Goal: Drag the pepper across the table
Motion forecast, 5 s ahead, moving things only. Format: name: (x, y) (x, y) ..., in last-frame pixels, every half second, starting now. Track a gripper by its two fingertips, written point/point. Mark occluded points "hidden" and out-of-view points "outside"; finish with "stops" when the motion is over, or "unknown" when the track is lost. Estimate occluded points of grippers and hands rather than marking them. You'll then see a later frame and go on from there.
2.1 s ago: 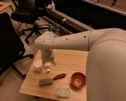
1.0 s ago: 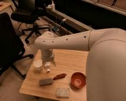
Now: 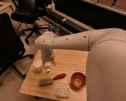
robot's right gripper: (44, 66)/(57, 65) (44, 66)/(57, 65) (44, 66)/(56, 65) (43, 66)/(54, 61) (44, 65)/(51, 56) (46, 62)/(49, 51) (50, 60)/(52, 50) (49, 61)/(51, 51) (51, 63)/(48, 53) (58, 66)/(51, 57) (63, 71)/(59, 61)

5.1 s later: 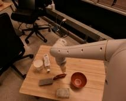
red pepper: (60, 77) (60, 77) (60, 77) (60, 77) (60, 77) (60, 77) (60, 77) (59, 76) (58, 74) (57, 71) (58, 68)
robot's right gripper: (63, 72)/(59, 62) (65, 79)/(61, 68) (63, 80)/(59, 70) (62, 82)/(58, 73) (62, 81)/(57, 72) (61, 80)/(58, 72) (60, 77)/(59, 74) (61, 78)/(58, 72) (60, 77)/(57, 71) (59, 73)/(56, 68) (59, 70)/(57, 65)

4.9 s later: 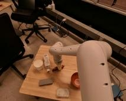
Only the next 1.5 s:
red pepper: (58, 68) (58, 65) (59, 62) (60, 60)
robot's right gripper: (59, 70)/(57, 65) (59, 67)/(57, 63) (60, 64)/(58, 59) (61, 62)/(60, 57)

